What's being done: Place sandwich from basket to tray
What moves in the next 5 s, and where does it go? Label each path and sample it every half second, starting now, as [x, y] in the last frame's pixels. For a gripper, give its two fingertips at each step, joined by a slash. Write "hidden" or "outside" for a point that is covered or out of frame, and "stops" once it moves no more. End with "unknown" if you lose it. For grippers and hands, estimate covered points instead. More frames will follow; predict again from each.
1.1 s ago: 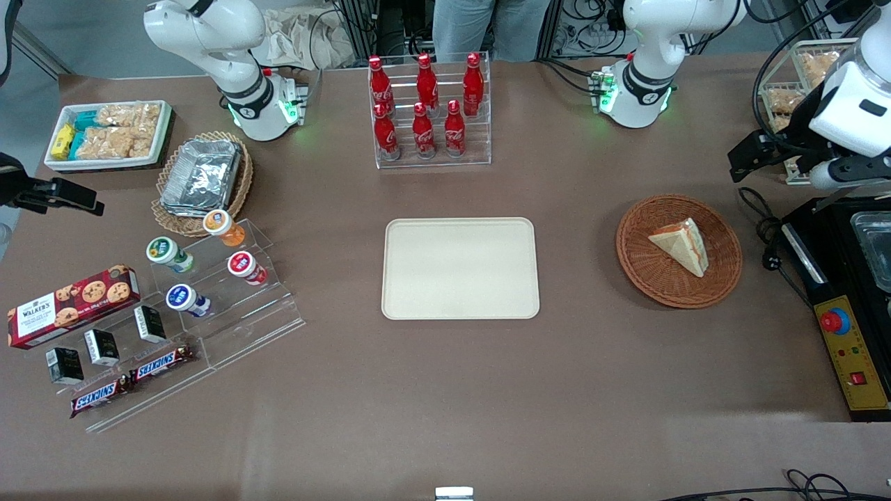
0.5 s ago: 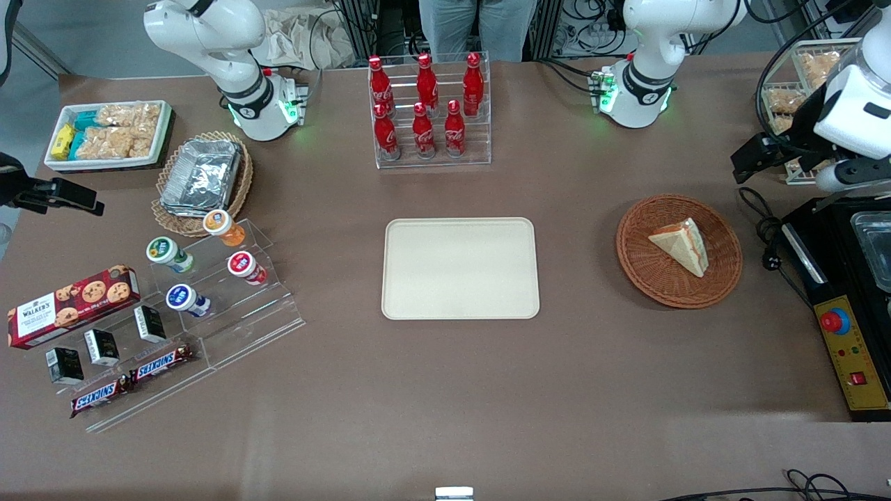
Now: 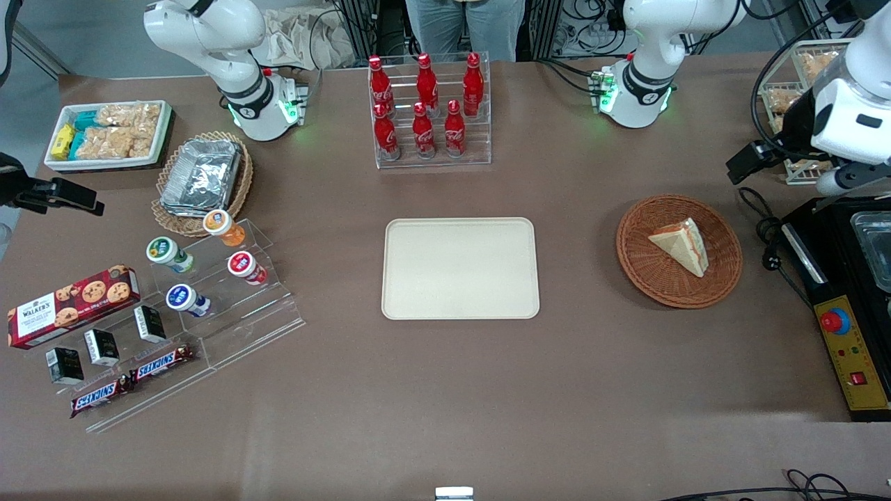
triangular sandwich: [682, 245] [682, 245] [682, 245] [682, 245] [682, 245] [682, 245] [682, 245] [683, 245] [687, 238] [697, 220] [659, 207]
gripper: [734, 179]/[786, 159] [731, 173]/[775, 152] [713, 196]/[750, 173] [692, 214]/[722, 190] [681, 227]/[708, 205] [675, 238]/[700, 216] [679, 242]/[702, 220] [671, 245]/[693, 224] [676, 243]/[686, 234] [692, 219]/[700, 214] [666, 185]/[678, 182]

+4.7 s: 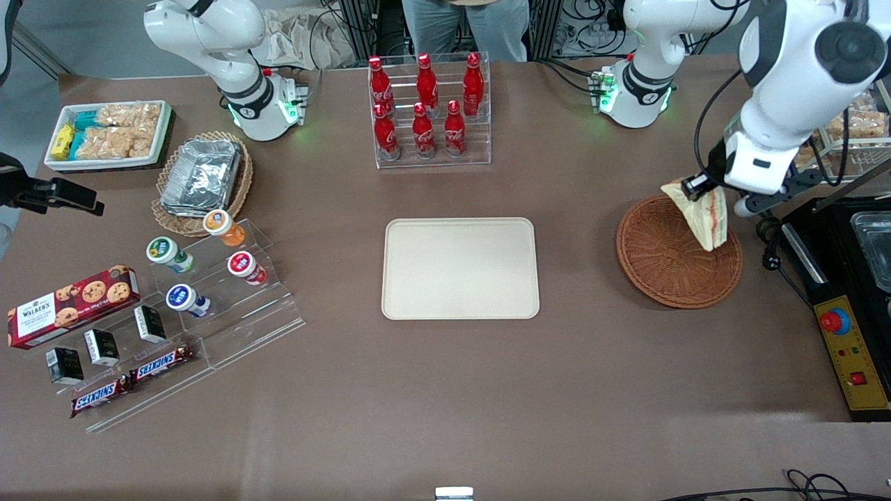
triangular sandwich: [702, 212] [622, 204] [543, 197] [526, 232] [518, 249] [513, 263] stops
gripper: [691, 197]/[702, 192] [620, 178]/[632, 177] [536, 174]/[548, 174] [517, 212]/[528, 212] [507, 245]/[517, 245] [508, 247]/[518, 247] [513, 247]/[522, 247] [502, 251]/[536, 250] [513, 259]/[557, 254] [593, 247]/[646, 244] [666, 217]/[723, 214]

